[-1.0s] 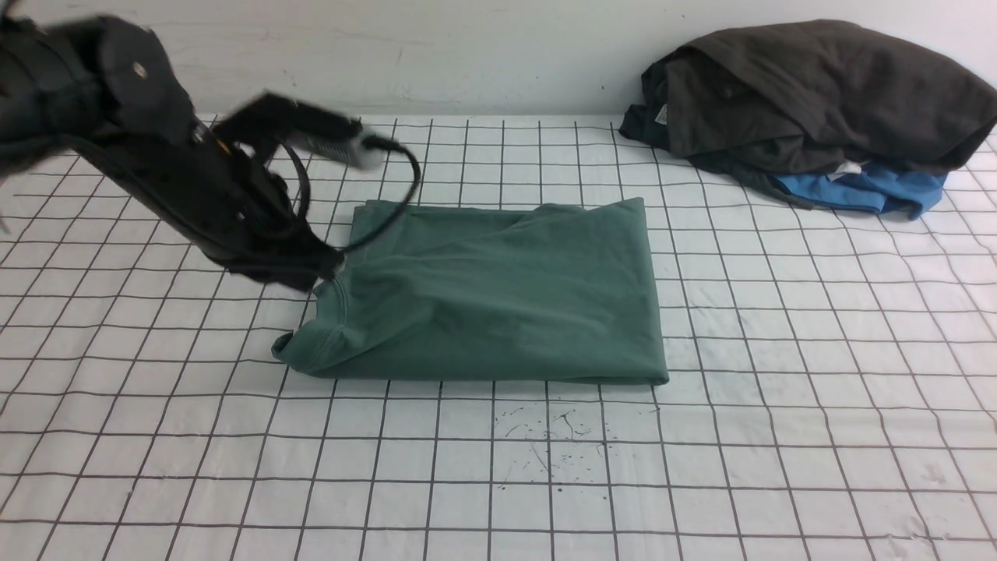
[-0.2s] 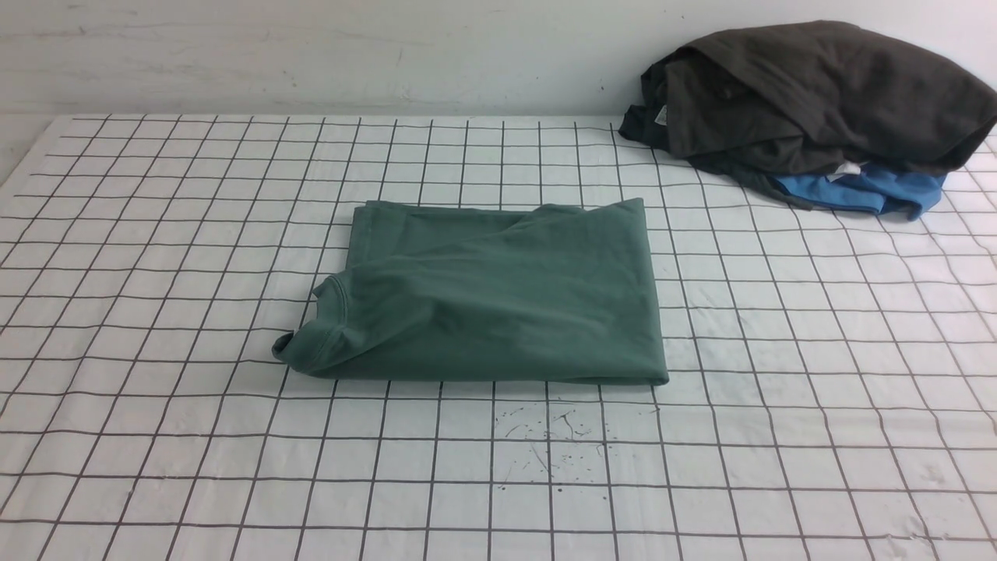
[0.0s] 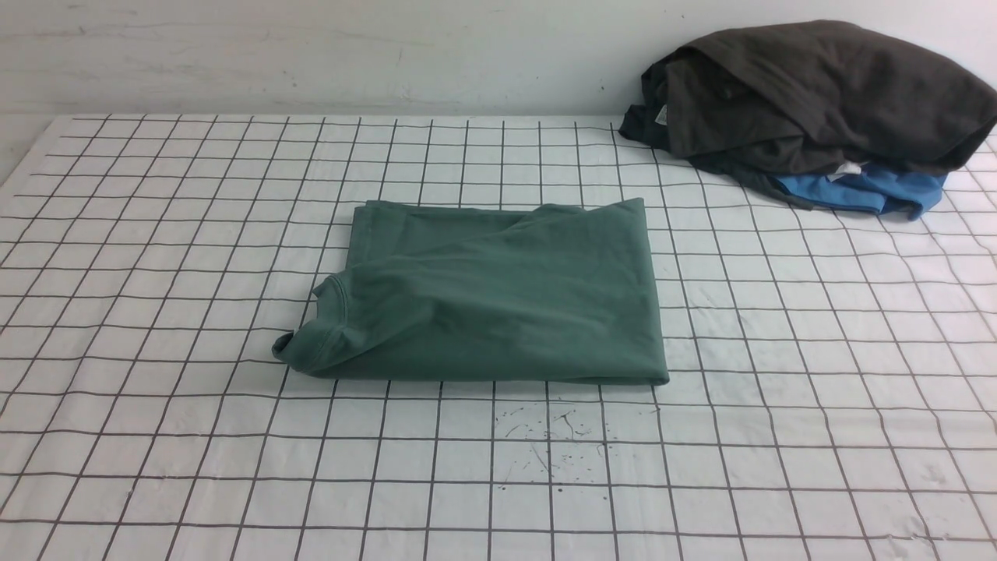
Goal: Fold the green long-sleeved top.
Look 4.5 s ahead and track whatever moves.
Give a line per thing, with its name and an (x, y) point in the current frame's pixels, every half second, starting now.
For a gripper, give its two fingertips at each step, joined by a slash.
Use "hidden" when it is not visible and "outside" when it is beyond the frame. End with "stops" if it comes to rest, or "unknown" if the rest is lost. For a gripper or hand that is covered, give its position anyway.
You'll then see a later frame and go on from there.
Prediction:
robot's left gripper: outside (42, 314)/(42, 314) (60, 337)/(61, 337) (66, 340)/(67, 341) (21, 461)/(22, 461) (52, 559)/(52, 559) outside outside outside outside

